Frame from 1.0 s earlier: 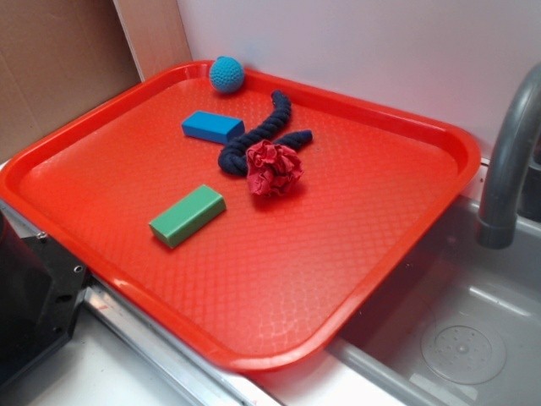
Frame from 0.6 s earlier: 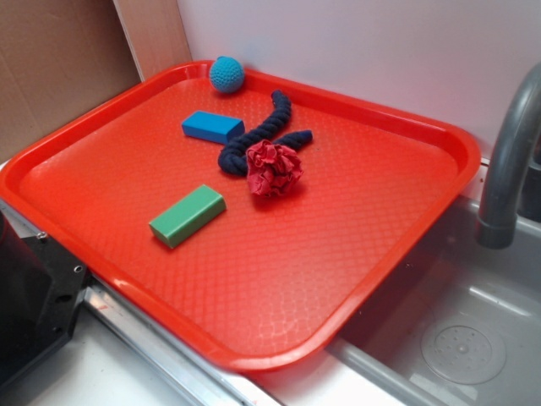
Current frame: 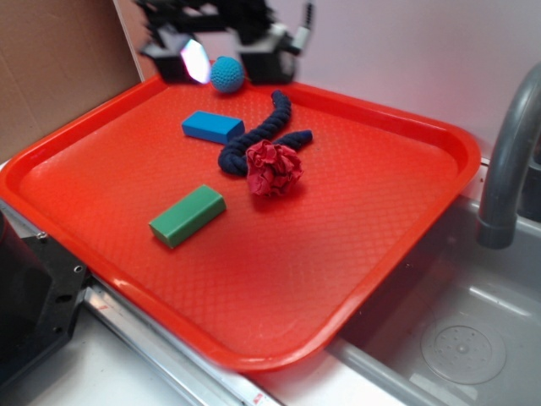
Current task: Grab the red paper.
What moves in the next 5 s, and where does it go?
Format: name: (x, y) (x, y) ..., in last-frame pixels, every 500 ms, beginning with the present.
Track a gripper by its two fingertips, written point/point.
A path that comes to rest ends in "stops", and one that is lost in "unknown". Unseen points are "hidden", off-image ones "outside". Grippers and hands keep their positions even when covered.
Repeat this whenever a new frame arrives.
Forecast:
crumpled red paper: (273, 168) (269, 173) (262, 173) (250, 168) (253, 164) (253, 165) (255, 167) (256, 170) (258, 173) (187, 99) (117, 25)
dark blue rope: (261, 137) (261, 139) (260, 140) (251, 136) (249, 135) (249, 135) (250, 136) (251, 136) (251, 136) (254, 134) (257, 132)
green block: (188, 216) (188, 217) (188, 218) (174, 225) stops
robot's right gripper: (205, 88)/(274, 84) (249, 163)/(312, 172) (236, 179)/(289, 195) (182, 111)/(213, 120) outside (98, 3)/(122, 6) (200, 117)/(252, 130) (224, 166)/(278, 181) (242, 182)/(289, 201) (218, 146)/(256, 161) (119, 42)/(155, 43)

